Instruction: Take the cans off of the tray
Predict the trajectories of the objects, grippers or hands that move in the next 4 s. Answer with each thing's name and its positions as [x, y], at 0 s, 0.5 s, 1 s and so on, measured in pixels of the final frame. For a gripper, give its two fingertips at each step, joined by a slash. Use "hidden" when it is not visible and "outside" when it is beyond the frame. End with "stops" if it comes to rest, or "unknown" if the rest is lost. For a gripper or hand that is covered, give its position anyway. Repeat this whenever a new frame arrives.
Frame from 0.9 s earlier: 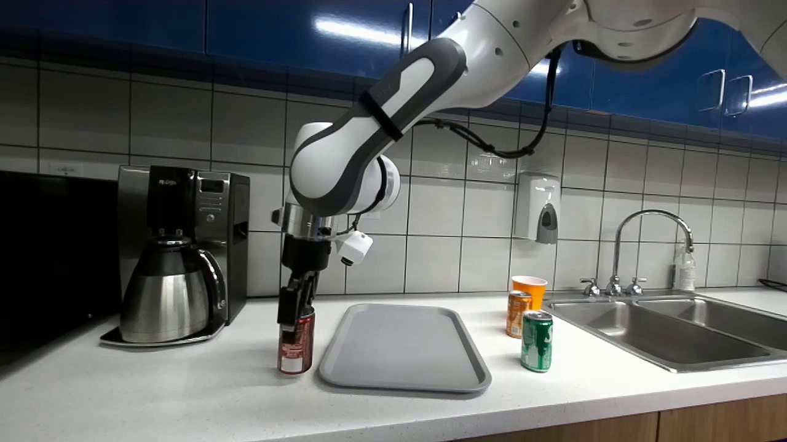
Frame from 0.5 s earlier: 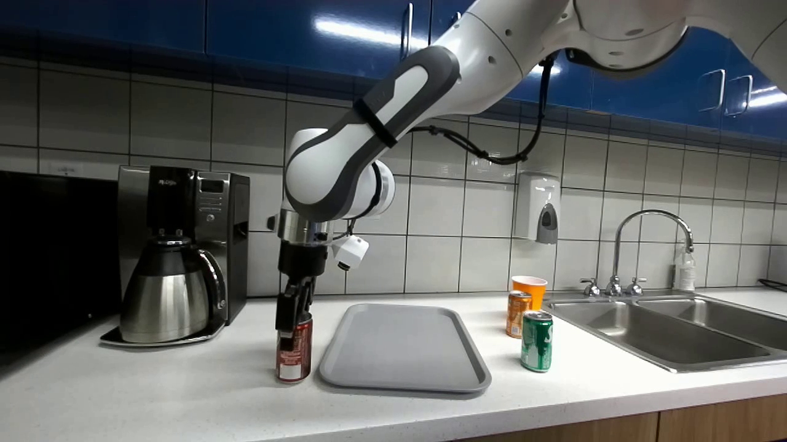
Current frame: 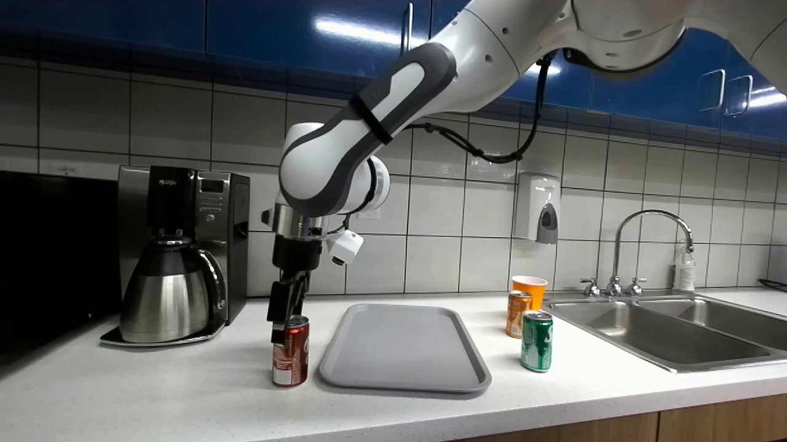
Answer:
gripper: [293, 318]/[281, 341] [296, 307]/[284, 329] [306, 292]/[294, 313] [307, 297]/[296, 319] [309, 288]/[295, 310] [324, 277]/[309, 299] [365, 274]/[349, 294] [396, 269]/[379, 287] [420, 264]/[401, 281]

